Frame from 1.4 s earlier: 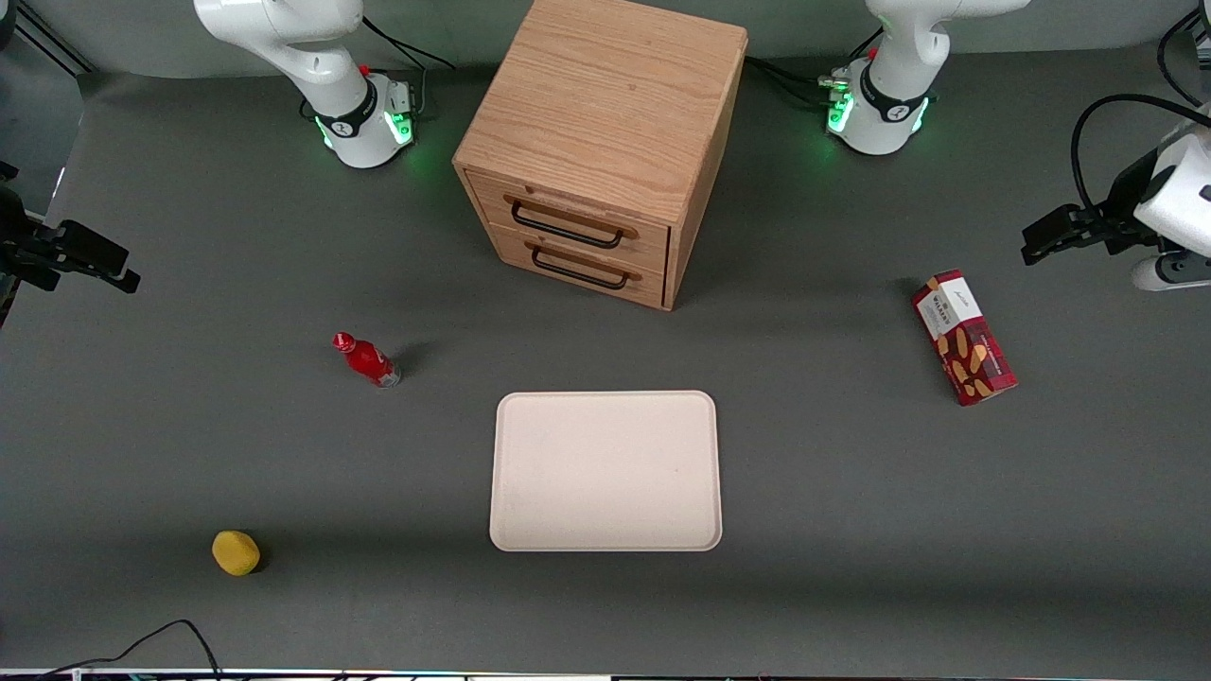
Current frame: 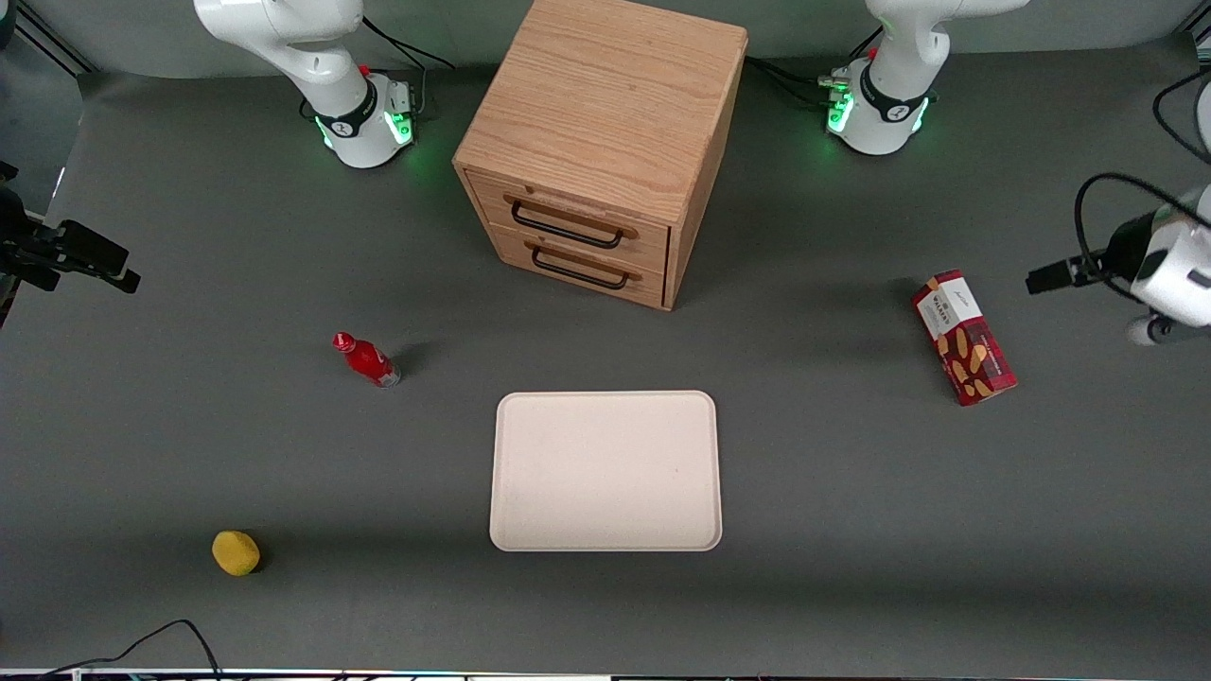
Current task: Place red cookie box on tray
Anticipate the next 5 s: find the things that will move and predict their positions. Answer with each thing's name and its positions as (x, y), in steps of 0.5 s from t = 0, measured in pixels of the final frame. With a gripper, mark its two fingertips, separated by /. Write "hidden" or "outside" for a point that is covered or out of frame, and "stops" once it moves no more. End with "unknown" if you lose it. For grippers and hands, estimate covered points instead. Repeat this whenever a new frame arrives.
red cookie box: (965, 339) (965, 339) (965, 339) (965, 339) (965, 339) (962, 337) (957, 310) (951, 272) (945, 234) (816, 306) (709, 381)
gripper: (1032, 287)/(1099, 272) (1002, 354)/(1055, 336) (974, 376)/(1020, 357) (960, 352)/(1003, 333) (952, 348)/(993, 330) (958, 344)/(971, 339) (956, 321)/(968, 317) (1010, 242)/(1025, 238) (948, 239)/(965, 233) (793, 314)/(809, 306) (685, 393)/(700, 386)

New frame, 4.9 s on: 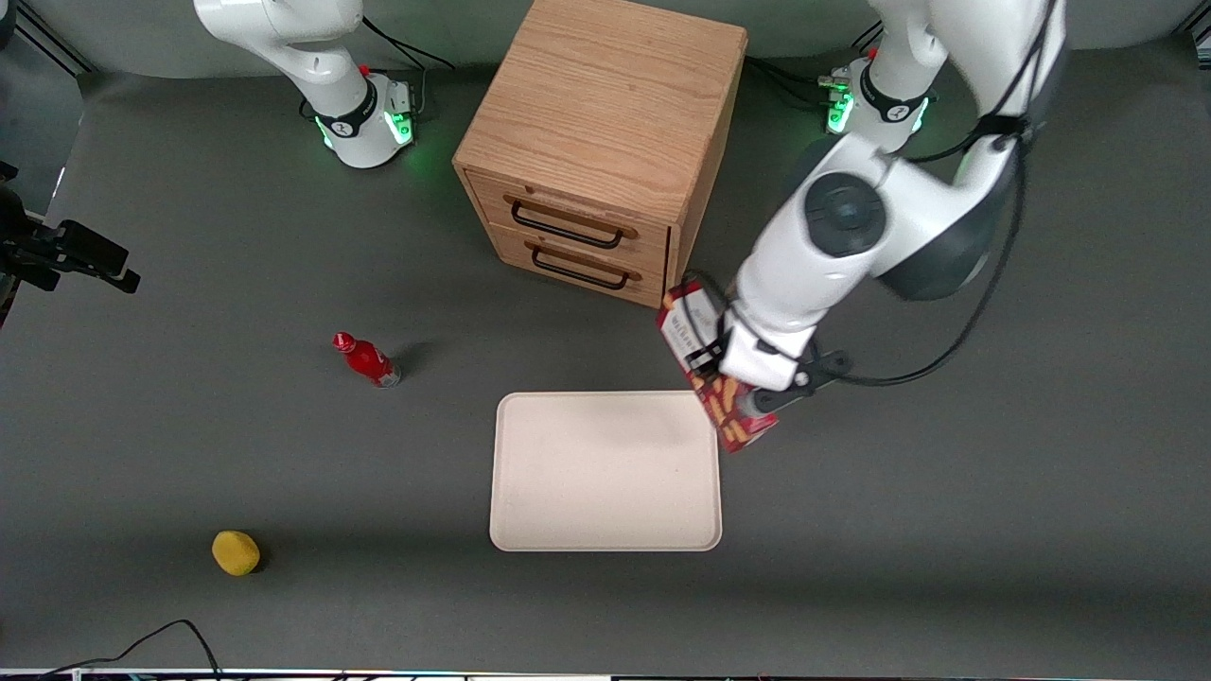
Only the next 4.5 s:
red cookie box: (717, 365) (690, 421) (679, 443) stops
gripper: (710, 375)/(725, 368) (667, 429)/(681, 421) (675, 456)/(688, 449) (663, 454)/(683, 446) (652, 467)/(700, 446) (697, 448)/(754, 430) (801, 369)/(870, 359) (972, 298)/(1044, 291) (1054, 273)/(1127, 264) unknown

